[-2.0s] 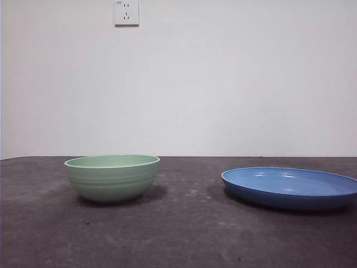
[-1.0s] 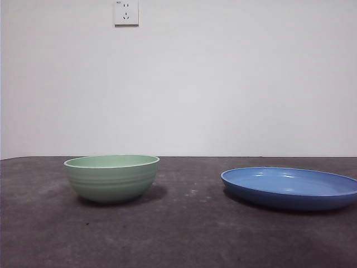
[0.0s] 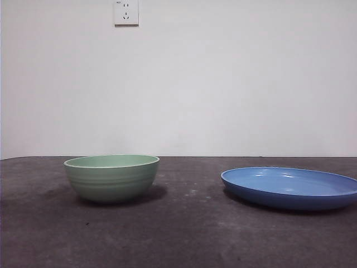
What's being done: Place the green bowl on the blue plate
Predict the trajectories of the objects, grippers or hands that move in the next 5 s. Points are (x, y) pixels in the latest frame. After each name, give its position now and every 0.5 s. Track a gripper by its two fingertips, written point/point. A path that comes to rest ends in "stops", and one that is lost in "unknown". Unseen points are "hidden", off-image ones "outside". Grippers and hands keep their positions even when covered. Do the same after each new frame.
green bowl: (112, 178) (112, 178) (112, 178) (112, 178) (112, 178) (112, 178) (113, 175) (152, 136) (226, 114) (269, 149) (276, 170)
left gripper: outside outside outside (18, 52)/(62, 14) (50, 108)/(93, 94) (59, 172)/(100, 166) (70, 167)/(90, 163) (114, 131)/(121, 129) (186, 114)/(192, 110) (228, 149)/(233, 145) (231, 163)/(244, 160)

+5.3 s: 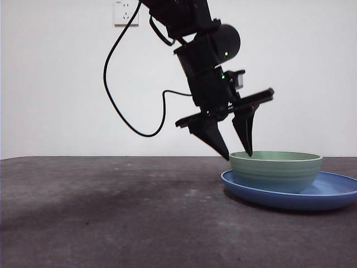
left gripper: (228, 160)/(250, 156) (171, 54)/(192, 54) outside outside (87, 12)/(99, 0) (90, 11)/(100, 0) stops
right gripper: outside outside outside outside outside outside (354, 120)/(356, 131) (343, 143)/(356, 154) (337, 169)/(356, 178) (338, 185)/(355, 191) (340, 179)/(348, 183)

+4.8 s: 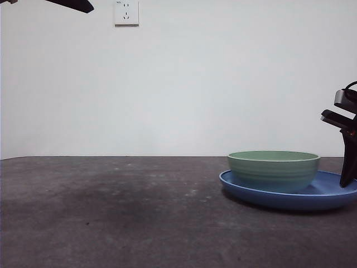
green bowl: (273, 173) (267, 165) (252, 122) (206, 123) (174, 143) (165, 170) (164, 174) stops
blue plate: (289, 188) (286, 180) (268, 137) (220, 139) (188, 159) (178, 186) (177, 189) stops
right gripper: (343, 186)/(351, 190) (337, 170)/(344, 174) (319, 134)/(325, 137) (273, 134)/(278, 137) (243, 153)/(249, 156) (234, 181)/(240, 183) (231, 180)/(243, 184) (231, 169)/(247, 179) (248, 101)/(264, 111) (293, 39)/(309, 56) (337, 13)/(350, 34)

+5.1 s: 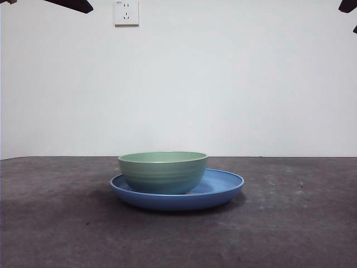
right gripper: (342, 11)/(355, 32) (345, 17)/(350, 26) (345, 19)/(349, 24) (345, 18)/(349, 24) (345, 18)/(349, 24) (345, 18)/(349, 24) (345, 18)/(349, 24) (345, 18)/(349, 24) (345, 18)/(349, 24) (345, 18)/(349, 24) (346, 14)/(349, 20)

